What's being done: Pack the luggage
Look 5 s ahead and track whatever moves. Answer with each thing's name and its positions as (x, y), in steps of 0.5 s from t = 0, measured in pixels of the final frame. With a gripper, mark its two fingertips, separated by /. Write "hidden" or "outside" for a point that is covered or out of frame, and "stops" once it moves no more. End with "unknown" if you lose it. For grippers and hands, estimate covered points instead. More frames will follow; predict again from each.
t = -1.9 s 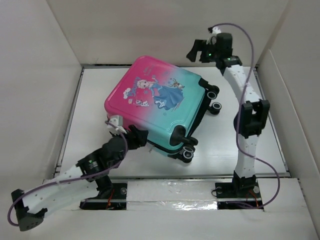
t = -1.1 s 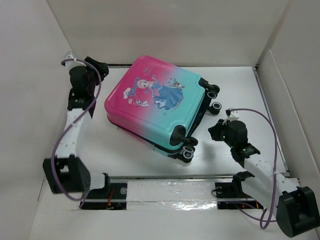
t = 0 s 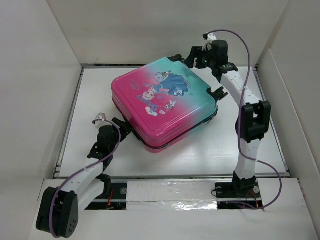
pink and teal suitcase: (165, 102) (167, 101) (168, 100) (169, 98) (164, 95) (161, 97) (161, 97) (161, 97) (161, 96) (161, 94) (162, 92)
robot's left gripper: (124, 129)/(130, 124) (129, 127)/(134, 122) (127, 123)/(133, 119) (133, 116)/(133, 115) (143, 128)/(145, 127) (142, 131)/(146, 130) (158, 142)/(158, 142) (166, 138)/(166, 138) (167, 133)/(167, 133) (173, 132)/(173, 132) (128, 102)/(132, 100)
robot's right gripper: (184, 61)/(196, 60) (183, 124)/(183, 124) (182, 144)/(186, 141) (206, 120)/(206, 120) (202, 102)/(203, 102) (202, 124)/(202, 124) (191, 132)/(197, 127) (188, 131)/(191, 128) (186, 131)/(186, 131) (181, 141)/(181, 141) (171, 134)/(171, 134)

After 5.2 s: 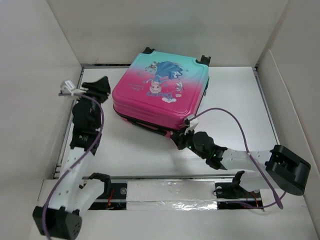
pink and teal suitcase: (162, 92) (164, 93) (180, 100) (194, 102) (212, 91) (212, 91) (211, 91) (209, 92) (207, 89) stops
robot's left gripper: (103, 81)/(106, 78) (115, 98)/(118, 95) (139, 117)/(142, 114) (133, 116)/(143, 109) (151, 75)/(160, 67) (162, 70)/(170, 61) (168, 62)/(170, 58) (139, 67)/(139, 67) (137, 83)/(140, 78) (152, 99)/(156, 95) (163, 108)/(170, 106)
robot's right gripper: (171, 135)/(171, 135) (173, 137)/(173, 137) (152, 144)/(152, 144) (171, 149)/(171, 149) (205, 128)/(205, 128) (200, 137)/(201, 137) (196, 141)/(202, 136) (195, 138)/(203, 133) (204, 127)/(204, 127) (233, 67)/(244, 69) (245, 59)/(258, 65)

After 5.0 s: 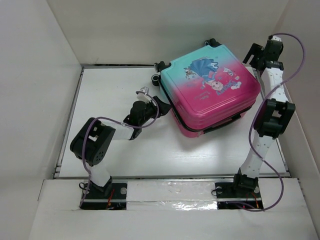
pink and teal suitcase: (207, 89) (199, 92) (182, 98) (178, 101) stops
robot's left gripper: (163, 108)/(170, 106) (162, 115)/(169, 114) (153, 127)/(162, 126) (111, 93)/(121, 83) (118, 97)/(121, 85) (126, 90)/(127, 79) (128, 86)/(128, 76) (119, 77)/(121, 65) (121, 80)/(125, 69) (125, 87)/(131, 76) (129, 82)/(131, 74)
robot's right gripper: (244, 59)/(258, 65) (223, 69)/(235, 69) (207, 67)/(221, 66) (196, 57)/(208, 56) (195, 93)/(207, 83) (196, 113)/(208, 101) (192, 118)/(203, 105) (191, 120)/(203, 107) (190, 126)/(201, 113) (188, 125)/(199, 113) (187, 126)/(198, 113)

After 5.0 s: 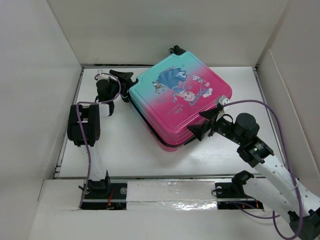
pink and teal suitcase: (179, 99) (179, 99) (179, 100) (178, 99) (179, 100) (179, 100) (179, 100) (180, 100) (186, 97) (191, 95) (190, 95)
robot's left gripper: (129, 82)/(131, 74) (130, 79)/(130, 73) (127, 78)/(128, 71) (126, 68)/(128, 61) (127, 79)/(128, 72) (126, 80)/(128, 72) (110, 83)/(112, 76) (140, 117)/(140, 117) (158, 127)/(158, 127) (177, 128)/(177, 128) (123, 91)/(131, 85)
robot's right gripper: (187, 126)/(198, 113) (188, 127)/(199, 114) (190, 128)/(202, 115) (192, 131)/(201, 119) (191, 144)/(192, 143) (179, 153)/(187, 145) (176, 151)/(183, 145) (179, 146)/(180, 146) (184, 147)/(185, 146) (185, 145)/(186, 145) (181, 142)/(181, 142)

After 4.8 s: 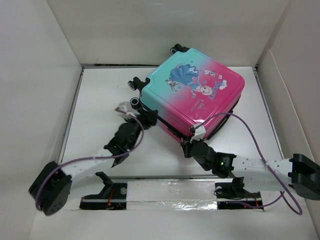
pink and teal suitcase: (190, 95) (190, 95) (190, 95) (190, 95) (181, 93) (175, 92) (178, 92) (178, 92) (178, 92) (183, 92) (193, 93)
robot's left gripper: (146, 113)/(155, 110) (124, 84)/(131, 76) (137, 83)/(142, 75) (143, 80)/(144, 74) (130, 94)/(130, 91) (126, 107)/(127, 104) (128, 110)/(129, 107) (128, 110)/(129, 107) (129, 110)/(131, 108) (131, 110)/(133, 108) (148, 116)/(150, 114)
robot's right gripper: (180, 142)/(181, 142) (184, 142)/(184, 142) (181, 143)/(181, 143) (180, 141)/(180, 141) (192, 135)/(192, 135) (185, 132)/(191, 129) (191, 131)/(198, 130) (194, 132)/(202, 132) (199, 129)/(202, 128) (200, 129)/(200, 129) (167, 135)/(168, 135)

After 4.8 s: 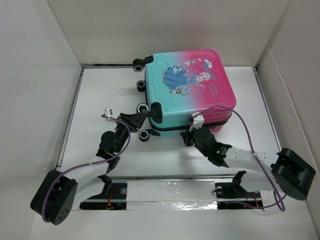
pink and teal suitcase: (188, 92) (199, 93) (207, 96) (210, 103) (209, 103) (209, 102) (209, 101) (209, 101) (204, 92) (199, 89) (195, 90)
robot's left gripper: (143, 113)/(146, 112) (148, 112)/(151, 110) (172, 116)/(180, 115) (131, 85)/(142, 82) (143, 77)/(155, 84) (148, 83)/(160, 90) (149, 72)/(161, 81) (154, 74)/(160, 79) (150, 76)/(156, 80) (147, 96)/(154, 98) (153, 103)/(160, 103)
robot's right gripper: (180, 133)/(181, 132) (159, 134)/(160, 133) (186, 147)/(187, 147) (189, 153)/(190, 152) (188, 152)/(189, 151) (188, 151)/(189, 150) (187, 151)/(188, 150) (189, 149)/(189, 148) (199, 139)/(200, 138) (204, 132)/(205, 132) (188, 129)/(189, 129)

